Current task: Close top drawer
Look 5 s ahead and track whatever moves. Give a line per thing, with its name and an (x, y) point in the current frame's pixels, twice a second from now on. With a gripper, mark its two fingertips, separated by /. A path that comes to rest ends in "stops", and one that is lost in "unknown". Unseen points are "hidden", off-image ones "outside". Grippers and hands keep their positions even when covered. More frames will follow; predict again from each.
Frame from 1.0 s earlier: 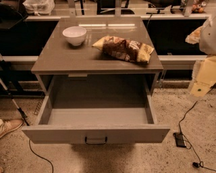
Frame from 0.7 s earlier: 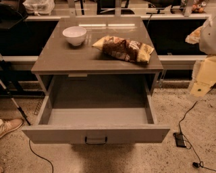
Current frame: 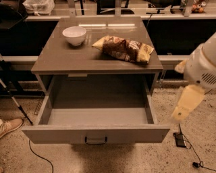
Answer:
gray drawer with black handle: (97, 107) (97, 107) (97, 107) (97, 106) (97, 101) (97, 101) (97, 95) (98, 89) (98, 83) stops
robot gripper with yellow fingers: (173, 122)/(175, 69) (154, 133)/(158, 104) (144, 138)/(148, 125) (138, 140)/(141, 134) (130, 140)/(133, 136) (129, 134)/(131, 131) (127, 127)/(129, 124) (124, 115)/(126, 113) (121, 106)/(123, 104) (114, 97)/(116, 95) (113, 94)/(114, 92)

